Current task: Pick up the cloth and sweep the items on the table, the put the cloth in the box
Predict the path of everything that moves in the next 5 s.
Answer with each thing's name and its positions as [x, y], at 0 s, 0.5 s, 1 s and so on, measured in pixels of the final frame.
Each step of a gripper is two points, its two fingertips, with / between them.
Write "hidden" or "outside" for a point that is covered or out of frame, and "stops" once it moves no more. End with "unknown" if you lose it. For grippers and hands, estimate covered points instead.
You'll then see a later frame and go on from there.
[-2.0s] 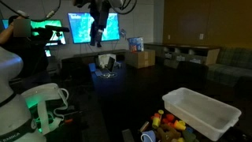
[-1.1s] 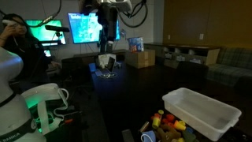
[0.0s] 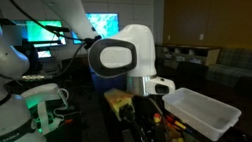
gripper: outside/[139, 136] outside outside outside outside outside outside outside outside outside outside

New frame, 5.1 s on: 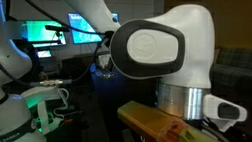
white cloth: hidden hidden hidden hidden hidden hidden hidden [127, 139] [125, 135] [120, 128] [119, 119]
brown plush toy: hidden hidden hidden hidden hidden [167, 134] [166, 133] [164, 132] [163, 132] stops
blue face mask: hidden hidden hidden hidden [148, 137] [147, 134] hidden [145, 125] [144, 124] [141, 124] [137, 123]
gripper: outside outside outside outside outside outside outside outside [121, 132]/[119, 129] [114, 119]/[112, 117] [116, 107]/[114, 105]

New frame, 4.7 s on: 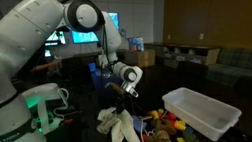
white cloth: [119, 125] [119, 116] [126, 111] [133, 107] [149, 102] [179, 112] [179, 131] hidden hidden hidden [154, 138]
blue face mask: [139, 124] [136, 123] hidden hidden [144, 126] [145, 124] [145, 124] [145, 124] [145, 124] [144, 123] [140, 115]
gripper: [113, 115]/[111, 113] [118, 103]/[116, 102] [122, 98]/[120, 96] [134, 91]/[132, 90] [146, 88]/[144, 86] [170, 88]/[168, 85] [185, 127]/[183, 122] outside outside outside [152, 140]/[151, 137]

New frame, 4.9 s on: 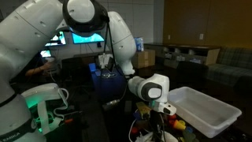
white cloth: [156, 139] [147, 128] [144, 118] [142, 108] [146, 101] [188, 116] hidden hidden hidden hidden [184, 132]
brown plush toy: hidden [145, 111] hidden hidden hidden [136, 100] stops
blue face mask: [140, 115] hidden hidden hidden hidden [142, 94] stops
red toy fruit: [172, 116] [172, 116] [172, 116] [172, 116] [172, 116] [172, 116] [172, 116] [172, 116] [171, 116] [169, 115] [165, 113]
gripper: outside/[152, 140] [139, 120]/[138, 118] [130, 102]/[129, 101] [130, 91]/[129, 90] [146, 86]/[145, 85] [183, 93]/[182, 92] [225, 119]/[222, 117] outside outside outside [189, 139]/[188, 137]

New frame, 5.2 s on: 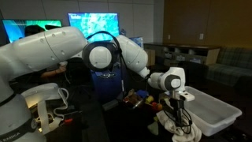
white cloth: [179, 126] [158, 109] [145, 99] [145, 96] [155, 92] [178, 99] [187, 118] [188, 131] [191, 127] [190, 121] [186, 123]
brown plush toy: [134, 99] [131, 99] [120, 95] stops
blue face mask: [142, 94] [138, 92] [129, 89] stops
yellow play-dough tub: [149, 100] [146, 97] hidden hidden [139, 88] stops
red toy fruit: [159, 107] hidden hidden hidden [138, 96] stops
gripper: [178, 129]/[178, 127] [157, 110]/[157, 109] [143, 99]/[143, 97] [149, 89]/[148, 88] [161, 83]/[159, 82] [177, 83]/[175, 82] [193, 102]/[192, 101] [190, 132]/[189, 130] [192, 121]/[192, 118] [190, 103]/[190, 102] [181, 119]/[181, 119]

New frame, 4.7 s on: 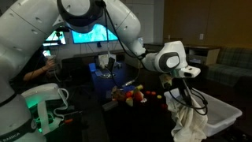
white cloth: [188, 120] [186, 125] [183, 131] [183, 131] [183, 129] [179, 122] [167, 111] [156, 101] [154, 99] [157, 106] [164, 120]
gripper: [187, 105]/[187, 105] [179, 127]/[179, 127] [176, 140]/[176, 140] [177, 140]/[177, 140] [177, 135]/[177, 135] [173, 126]/[173, 126] [161, 112]/[161, 112] [150, 103]/[150, 103] [148, 102]/[148, 102] [154, 110]/[154, 110] [157, 126]/[157, 125]

